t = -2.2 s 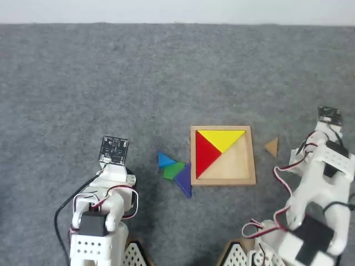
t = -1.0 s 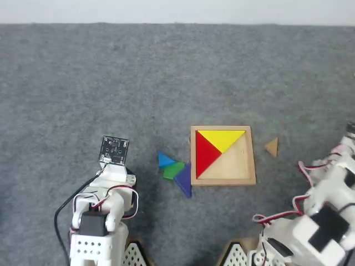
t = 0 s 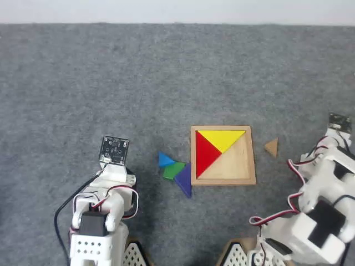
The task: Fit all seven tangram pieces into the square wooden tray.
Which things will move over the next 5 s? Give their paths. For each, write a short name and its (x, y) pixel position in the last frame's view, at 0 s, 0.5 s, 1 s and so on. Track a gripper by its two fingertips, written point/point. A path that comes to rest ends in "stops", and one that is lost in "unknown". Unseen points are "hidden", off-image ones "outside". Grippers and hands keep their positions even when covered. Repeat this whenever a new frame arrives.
right gripper: (314, 164)/(331, 168) (336, 174)/(350, 181) outside outside outside (309, 158)/(321, 162) (257, 149)/(269, 149) (233, 142)/(247, 141) stops

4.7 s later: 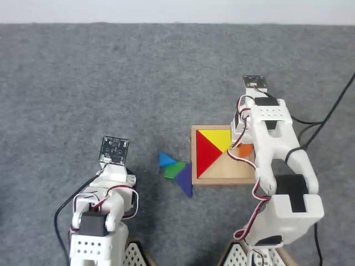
left gripper: (115, 186)/(121, 187) (115, 186)/(121, 187) (115, 186)/(121, 187) (115, 186)/(121, 187) (114, 186)/(120, 187) (112, 180)/(117, 183) (117, 161)/(123, 164) (129, 158)/(134, 161) (141, 155)/(146, 158) (148, 154)/(153, 156) (148, 154)/(153, 157)
right gripper: (237, 142)/(251, 141) (234, 142)/(248, 141) (252, 132)/(267, 132) (258, 146)/(273, 146) (262, 161)/(277, 161) (264, 163)/(279, 164) (264, 162)/(279, 163) (266, 155)/(280, 155) (267, 149)/(281, 148) (267, 144)/(280, 143) (265, 143)/(277, 142)

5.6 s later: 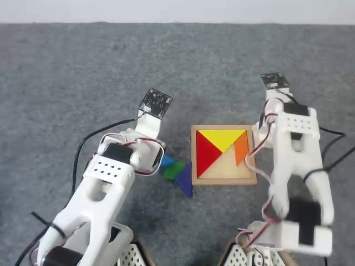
left gripper: (148, 155)/(153, 157) (147, 156)/(153, 159) (147, 156)/(153, 159) (147, 156)/(153, 159) (147, 156)/(153, 159) (147, 156)/(153, 159) (147, 156)/(153, 159) (148, 162)/(153, 166) (154, 177)/(160, 186) (163, 181)/(169, 194) (164, 171)/(172, 184)
right gripper: (262, 142)/(272, 140) (225, 158)/(234, 154) (217, 151)/(227, 150) (222, 149)/(232, 150) (228, 149)/(238, 150) (232, 153)/(242, 155) (235, 149)/(245, 150) (241, 148)/(251, 149) (251, 155)/(262, 156) (257, 162)/(267, 163) (257, 162)/(267, 163)

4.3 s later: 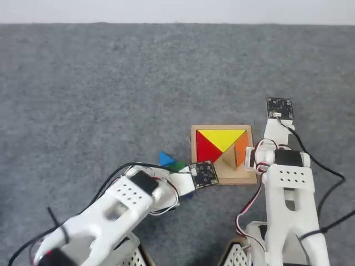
green square: (174, 170) (176, 169) (177, 168) (179, 166) (179, 166) (179, 166) (173, 163) (165, 159) (166, 158) (180, 158) hidden
small light blue triangle: (165, 160) hidden hidden hidden hidden hidden hidden hidden hidden (161, 141) hidden
dark blue triangle: (185, 180) (185, 182) (185, 184) stops
left gripper: (162, 185)/(168, 198) (164, 175)/(171, 188) (165, 164)/(174, 178) (167, 154)/(176, 168) (164, 152)/(177, 165) (170, 157)/(183, 169) (166, 157)/(181, 167) (158, 154)/(174, 165) (159, 152)/(175, 164) (173, 152)/(189, 164) (191, 157)/(205, 171)
right gripper: (257, 162)/(267, 163) (257, 162)/(267, 163) (257, 162)/(267, 163) (257, 162)/(267, 163) (257, 162)/(267, 163) (257, 162)/(267, 163) (257, 162)/(267, 163) (259, 162)/(269, 164) (263, 163)/(274, 164) (272, 163)/(282, 165) (277, 163)/(287, 166)

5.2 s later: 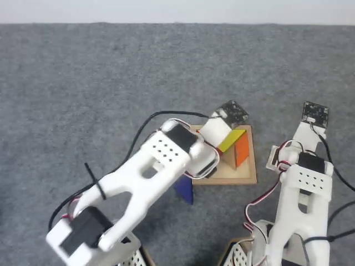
left gripper: (197, 161)/(211, 175) (207, 161)/(219, 176) (216, 162)/(227, 177) (218, 166)/(229, 181) (216, 166)/(228, 180) (214, 162)/(226, 174) (209, 158)/(221, 169) (206, 161)/(218, 172) (195, 173)/(207, 185) (199, 168)/(211, 179) (188, 161)/(201, 172)

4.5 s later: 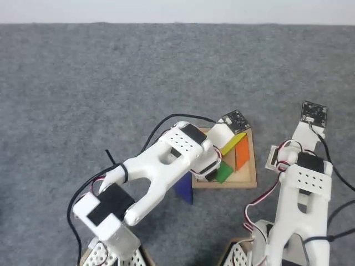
left gripper: (199, 168)/(211, 179) (188, 161)/(201, 172) (177, 155)/(191, 166) (169, 150)/(184, 161) (162, 145)/(179, 157) (155, 141)/(173, 153) (153, 137)/(169, 148) (152, 134)/(165, 143) (151, 131)/(161, 137) (145, 110)/(159, 115) (152, 95)/(169, 101)

